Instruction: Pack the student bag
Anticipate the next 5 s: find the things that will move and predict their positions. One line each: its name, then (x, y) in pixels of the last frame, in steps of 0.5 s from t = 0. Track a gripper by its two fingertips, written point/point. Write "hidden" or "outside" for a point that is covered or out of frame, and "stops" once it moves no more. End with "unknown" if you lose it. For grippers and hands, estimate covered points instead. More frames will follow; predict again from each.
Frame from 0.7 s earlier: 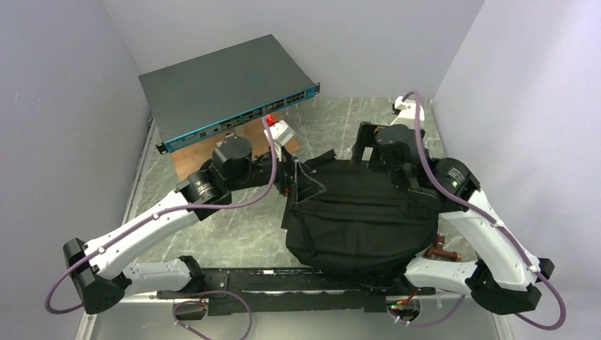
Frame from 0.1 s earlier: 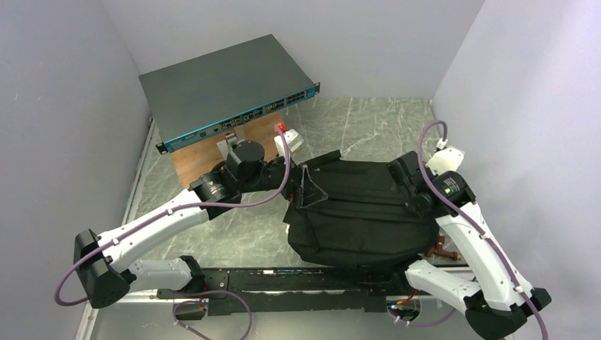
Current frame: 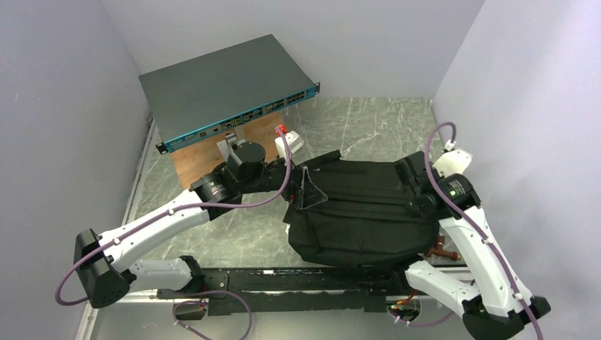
black backpack: (362, 212) (333, 209) (305, 205) (277, 201) (276, 197) (275, 194) (288, 179) (314, 167) (331, 159) (326, 162) (322, 163)
robot's left gripper: (312, 182)/(326, 197) (309, 183)/(323, 198) (258, 164)/(280, 175) (223, 166)/(247, 172) (185, 176)/(207, 180) (200, 175)/(225, 181) (222, 171)/(248, 179) (243, 173)/(269, 180) stops
robot's right gripper: (415, 186)/(445, 205) (417, 196)/(418, 197) (332, 123)/(333, 123) (284, 160)/(284, 159) (259, 216)/(262, 203) (255, 187)/(255, 186) (295, 117)/(296, 116) (283, 139)/(285, 137) (294, 134)/(296, 133) (288, 141)/(298, 137) (281, 143)/(305, 129)

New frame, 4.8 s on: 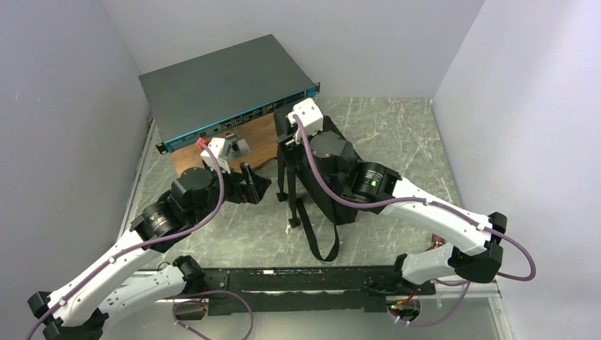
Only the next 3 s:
robot's left gripper: (245, 175)/(270, 180) (254, 166)/(279, 171) (266, 162)/(290, 167) (269, 161)/(292, 167) (255, 166)/(278, 172) (255, 171)/(277, 176) (248, 169)/(272, 175)
robot's right gripper: (284, 143)/(304, 131) (280, 144)/(311, 126) (311, 141)/(337, 126) (339, 142)/(340, 141) (345, 139)/(345, 139) (344, 130)/(359, 128) (343, 129)/(370, 124)

